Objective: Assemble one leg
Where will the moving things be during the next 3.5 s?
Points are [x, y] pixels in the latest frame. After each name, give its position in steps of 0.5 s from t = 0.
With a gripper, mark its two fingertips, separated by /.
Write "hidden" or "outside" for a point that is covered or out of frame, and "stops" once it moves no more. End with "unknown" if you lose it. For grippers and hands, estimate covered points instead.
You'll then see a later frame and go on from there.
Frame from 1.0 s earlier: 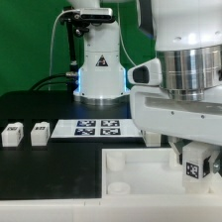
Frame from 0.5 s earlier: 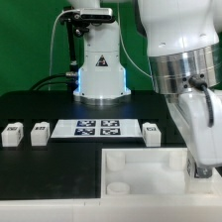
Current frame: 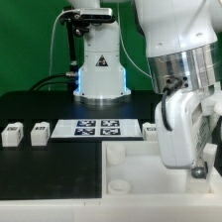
white square tabletop: [159, 171] [157, 175] [157, 175] [157, 175] [158, 175] stops
robot gripper: [201, 163]/[199, 177] [200, 157]/[200, 183] [185, 158]/[213, 177] [178, 159]/[219, 171] [183, 158]/[216, 168] [192, 158]/[210, 170] [197, 159]/[205, 173] [199, 156]/[206, 177]

